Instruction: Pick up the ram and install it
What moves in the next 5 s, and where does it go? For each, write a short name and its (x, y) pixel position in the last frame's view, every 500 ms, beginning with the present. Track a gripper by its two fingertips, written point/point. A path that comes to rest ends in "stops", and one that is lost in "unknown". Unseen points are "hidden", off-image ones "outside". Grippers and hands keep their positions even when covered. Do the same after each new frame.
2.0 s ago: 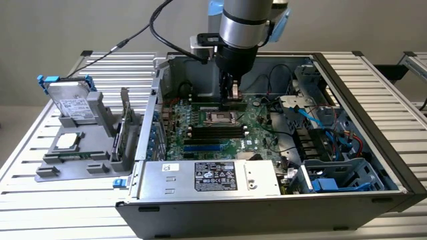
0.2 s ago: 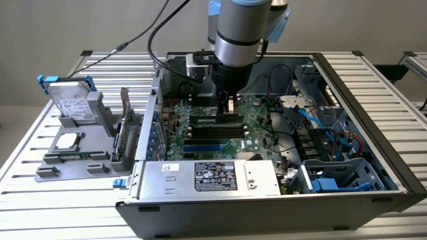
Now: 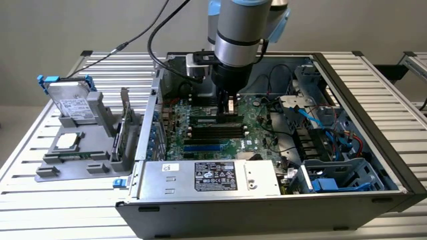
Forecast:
green RAM stick: (217, 120) (217, 122) (218, 124) (218, 126) stops
gripper: (220, 119)/(221, 121) (222, 121)/(222, 122) (222, 124)/(222, 125) (223, 125)/(223, 126) (223, 126)/(223, 127) stops

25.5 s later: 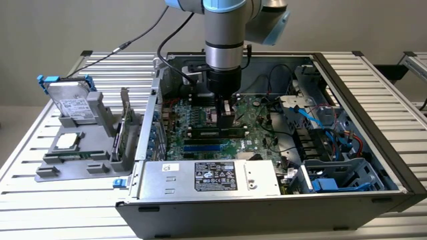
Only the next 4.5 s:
gripper: (221, 127)/(223, 134) (221, 125)/(223, 135) (221, 120)/(224, 131) (221, 116)/(224, 126) (222, 119)/(223, 124) (222, 122)/(222, 122) stops

